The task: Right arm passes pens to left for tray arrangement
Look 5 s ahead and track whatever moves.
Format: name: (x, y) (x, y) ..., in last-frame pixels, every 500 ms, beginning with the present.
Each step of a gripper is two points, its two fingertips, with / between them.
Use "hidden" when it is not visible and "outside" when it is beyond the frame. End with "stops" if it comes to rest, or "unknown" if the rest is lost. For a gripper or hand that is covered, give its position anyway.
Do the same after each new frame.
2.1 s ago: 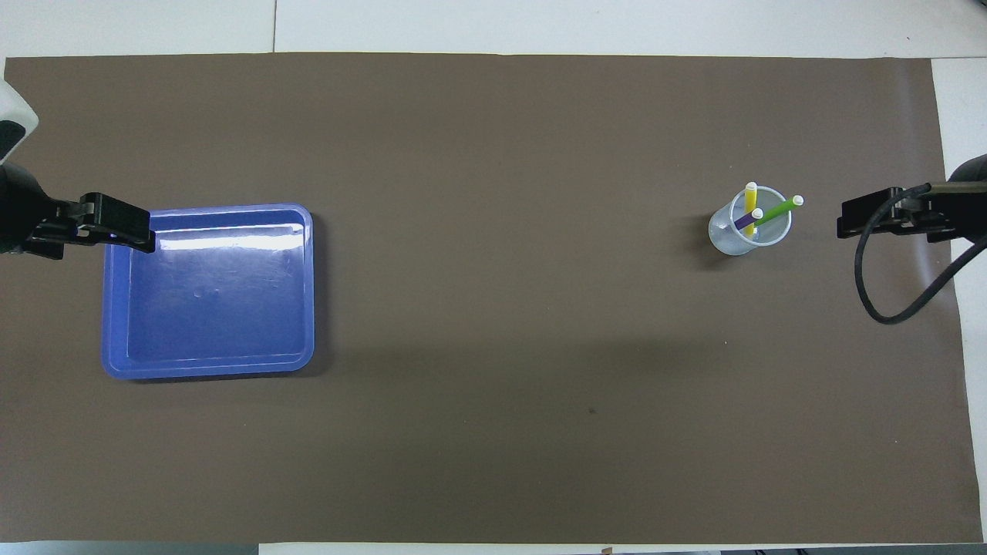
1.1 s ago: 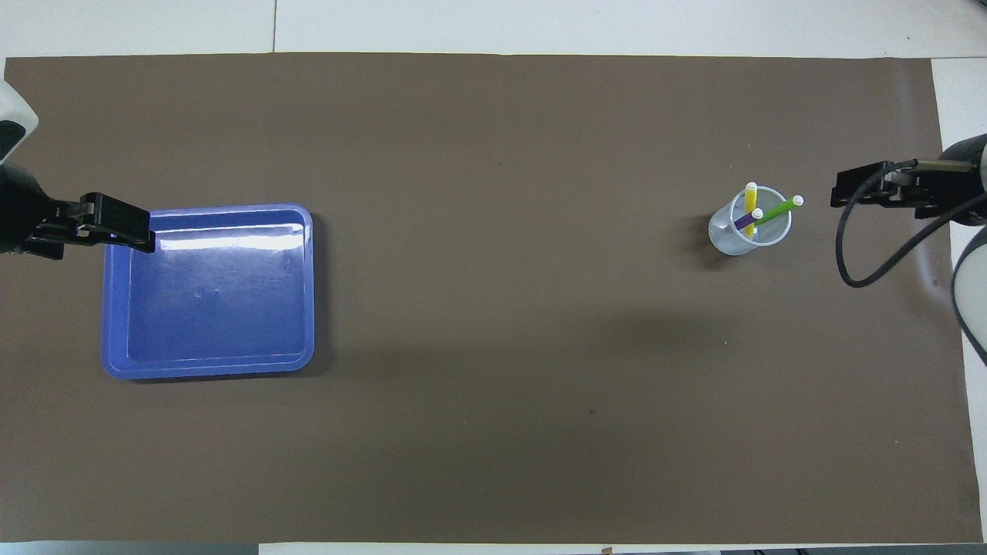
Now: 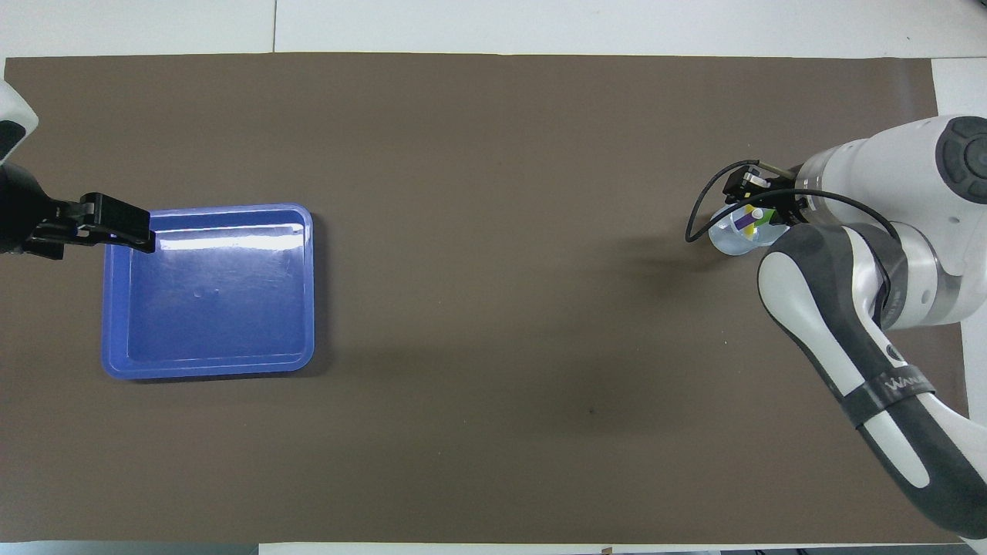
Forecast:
purple pen: (739, 225) (739, 225) (744, 216) (728, 190) (667, 160) (581, 160) (418, 182) (383, 200) (379, 204) (377, 207) (372, 215)
green pen: (768, 214) (768, 214) hidden (742, 225) (742, 225) (742, 225) hidden hidden hidden hidden hidden
yellow pen: (750, 213) (750, 213) (744, 209) (733, 204) (729, 206) (728, 207) hidden hidden hidden hidden hidden
clear plastic cup: (750, 222) (750, 222) (741, 219) (726, 215) (726, 216) (726, 216) hidden hidden hidden hidden hidden
robot's left gripper: (146, 239)/(60, 246) (146, 239)/(60, 246) (146, 239)/(60, 246) (146, 239)/(60, 246) (151, 249)/(63, 255) (210, 236)/(136, 269) (280, 129)/(260, 227) (383, 168)/(372, 258) (388, 182)/(378, 259) (388, 190)/(380, 253) (378, 203)/(376, 220)
robot's right gripper: (779, 212)/(738, 192) (767, 211)/(738, 197) (764, 200)/(752, 194) (812, 182)/(799, 176) (724, 151)/(717, 138) (533, 161)/(530, 142) (455, 182)/(453, 163) (416, 209)/(414, 190) (416, 209)/(415, 190) (417, 209)/(415, 190) (408, 221)/(405, 202)

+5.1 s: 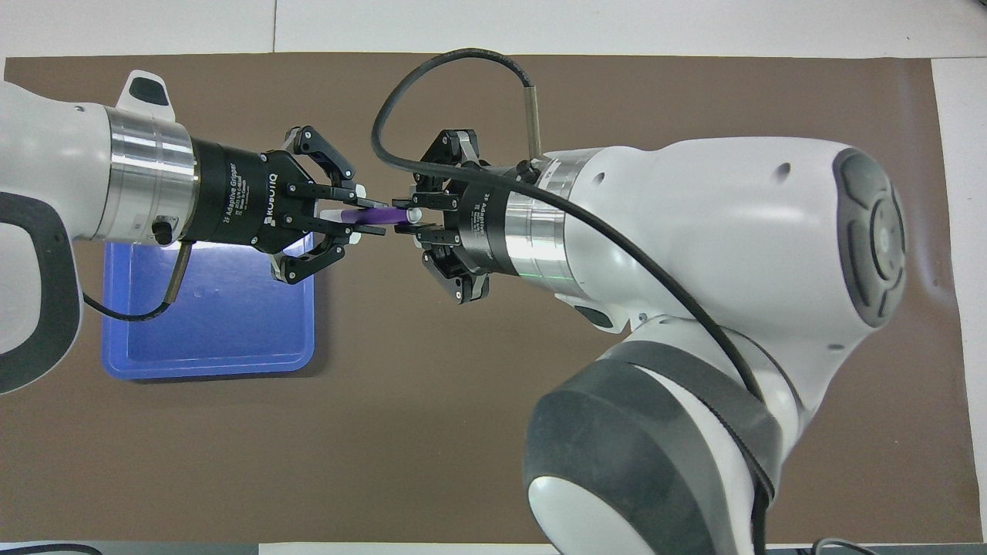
purple pen: (372, 216) (368, 213) (355, 209) (247, 258) (233, 266) (238, 266) stops
green pen: hidden hidden hidden hidden hidden hidden (742, 225) (742, 225) (749, 220) (766, 216) (712, 223)
robot's left gripper: (378, 202)/(376, 220) (378, 202)/(377, 219) (351, 192)/(349, 210) (256, 234)/(247, 244) (222, 246)/(210, 248) (245, 252)/(235, 253) (252, 259)/(242, 260) (266, 256)/(224, 259) (269, 252)/(217, 257) (245, 228)/(186, 234) (260, 192)/(200, 227)
robot's right gripper: (408, 221)/(405, 202) (415, 220)/(412, 192) (492, 230)/(466, 143) (639, 222)/(593, 158) (777, 215)/(707, 192) (824, 194)/(756, 192) (799, 198)/(736, 200) (794, 202)/(748, 205) (780, 199)/(768, 200) (815, 194)/(802, 195) (706, 215)/(694, 211)

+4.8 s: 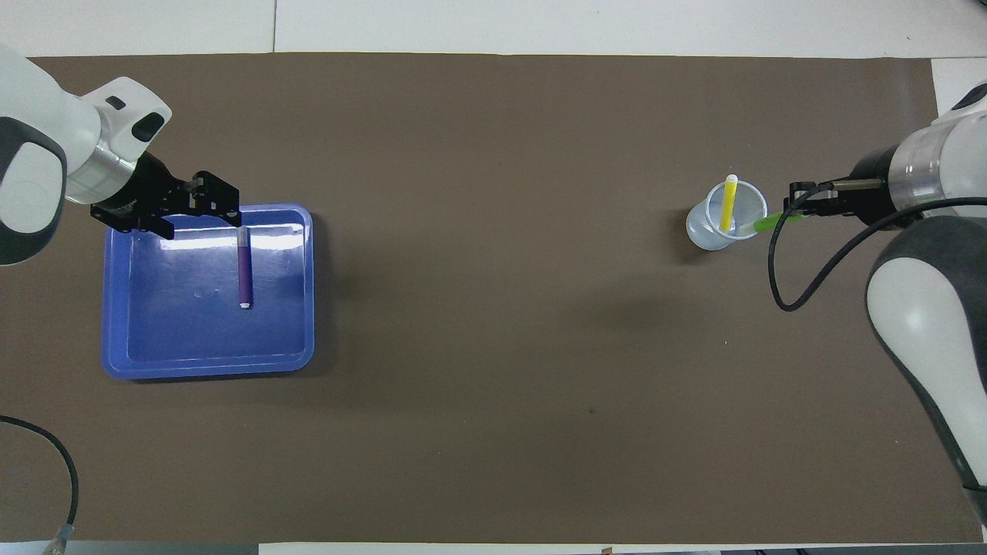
green pen: (779, 219) (623, 228) (488, 234) (431, 235) (410, 244) (411, 242) (412, 235) (404, 230) (328, 230) (231, 256) (218, 267)
robot's left gripper: (237, 209)/(173, 227) (272, 169)/(227, 232) (351, 140)/(334, 227) (377, 178)/(381, 269) (387, 181)/(398, 267) (393, 195)/(400, 250) (400, 222)/(402, 239) (397, 218)/(399, 235) (341, 201)/(342, 218) (188, 241)/(183, 252) (166, 266)/(155, 269)
robot's right gripper: (778, 211)/(765, 210) (624, 219)/(614, 210) (505, 224)/(497, 210) (454, 237)/(446, 222) (449, 241)/(441, 227) (449, 241)/(441, 226) (451, 233)/(443, 218) (464, 246)/(442, 206) (615, 225)/(565, 170) (740, 221)/(678, 202) (782, 191)/(724, 191)

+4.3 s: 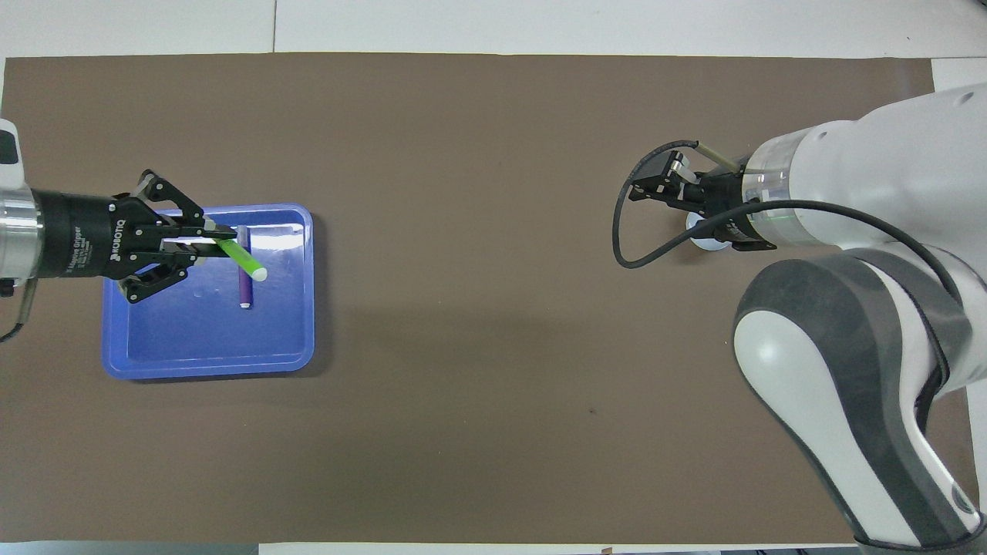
green pen: (236, 251) (223, 263) (210, 274) (197, 285) (204, 288) stops
yellow pen: hidden hidden hidden (728, 207) (728, 207) (730, 205) (739, 199) (753, 183) (664, 177) (551, 172) (464, 176)
robot's left gripper: (237, 227)/(234, 241) (170, 263)/(160, 268) (180, 264)/(169, 265) (205, 268)/(195, 269) (219, 270)/(189, 273) (220, 262)/(167, 269) (171, 215)/(109, 226) (183, 168)/(135, 220) (225, 116)/(213, 205) (308, 111)/(322, 205) (385, 160)/(407, 247)
robot's right gripper: (703, 224)/(646, 190) (780, 204)/(719, 200) (766, 177)/(714, 182) (772, 169)/(726, 177) (765, 167)/(726, 175) (748, 166)/(736, 168) (760, 148)/(749, 150) (785, 129)/(772, 131) (710, 134)/(699, 130) (592, 135)/(584, 124) (502, 166)/(496, 152)

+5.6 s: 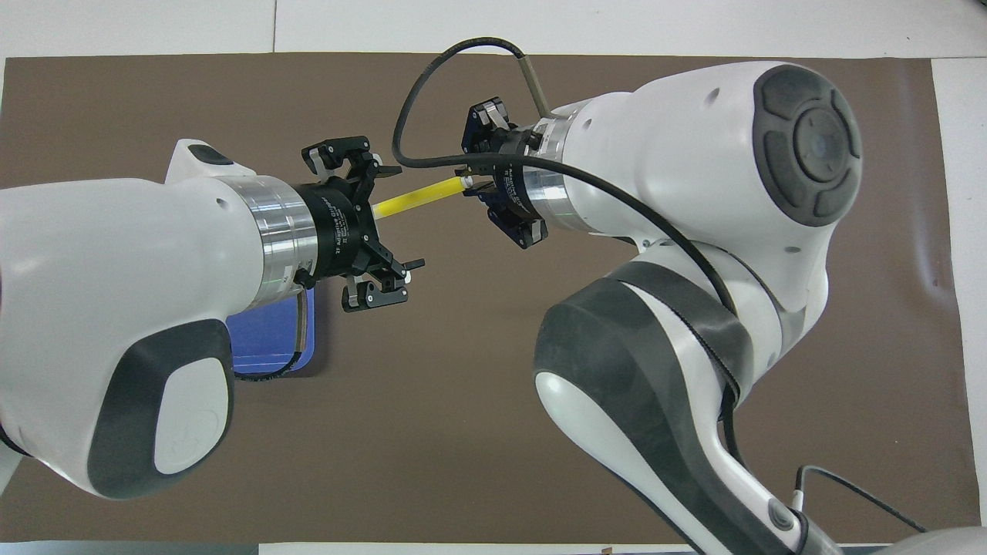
yellow pen: (412, 199) (412, 199) (412, 197) (412, 195) (412, 189) (406, 184) (356, 168) (219, 180) (152, 233) (130, 266) (142, 285)
robot's left gripper: (389, 165)/(413, 249) (386, 154)/(410, 235) (394, 165)/(411, 221) (399, 177)/(407, 205) (396, 177)/(401, 192) (390, 171)/(394, 186) (338, 148)/(342, 163) (217, 159)/(216, 173) (137, 205)/(130, 213) (134, 249)/(123, 251) (155, 272)/(145, 273)
robot's right gripper: (474, 183)/(469, 169) (475, 181)/(470, 167) (475, 178)/(469, 164) (475, 177)/(470, 164) (473, 174)/(468, 160) (482, 189)/(462, 146) (524, 204)/(481, 134) (673, 182)/(613, 145) (842, 176)/(773, 159) (954, 193)/(869, 178) (977, 222)/(888, 211)

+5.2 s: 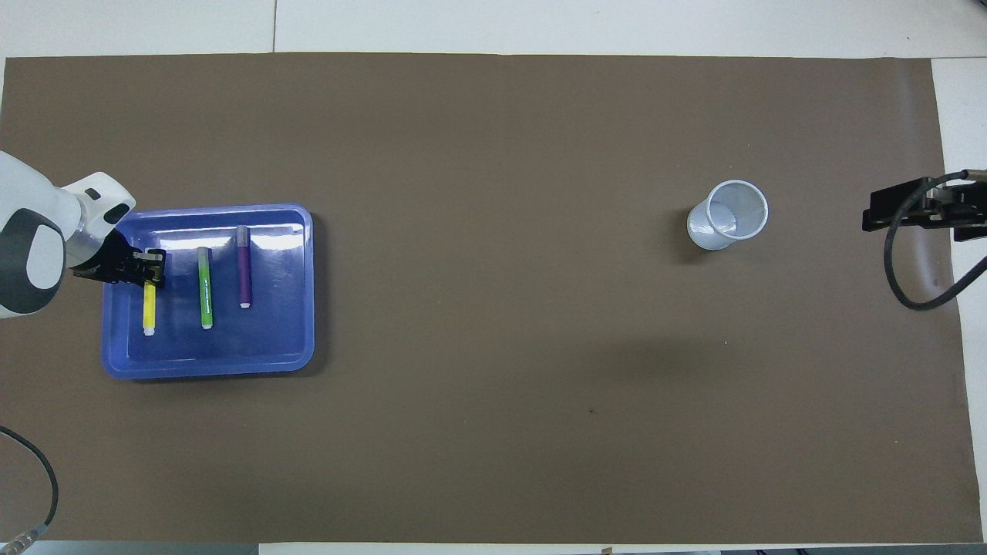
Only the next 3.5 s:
robot's left gripper: (159, 277)/(149, 278) (173, 273)/(137, 277) (176, 215)/(114, 215) (138, 195)/(61, 192) (122, 231)/(36, 229) (135, 244)/(52, 241) (130, 242)/(47, 240) (148, 242)/(64, 240)

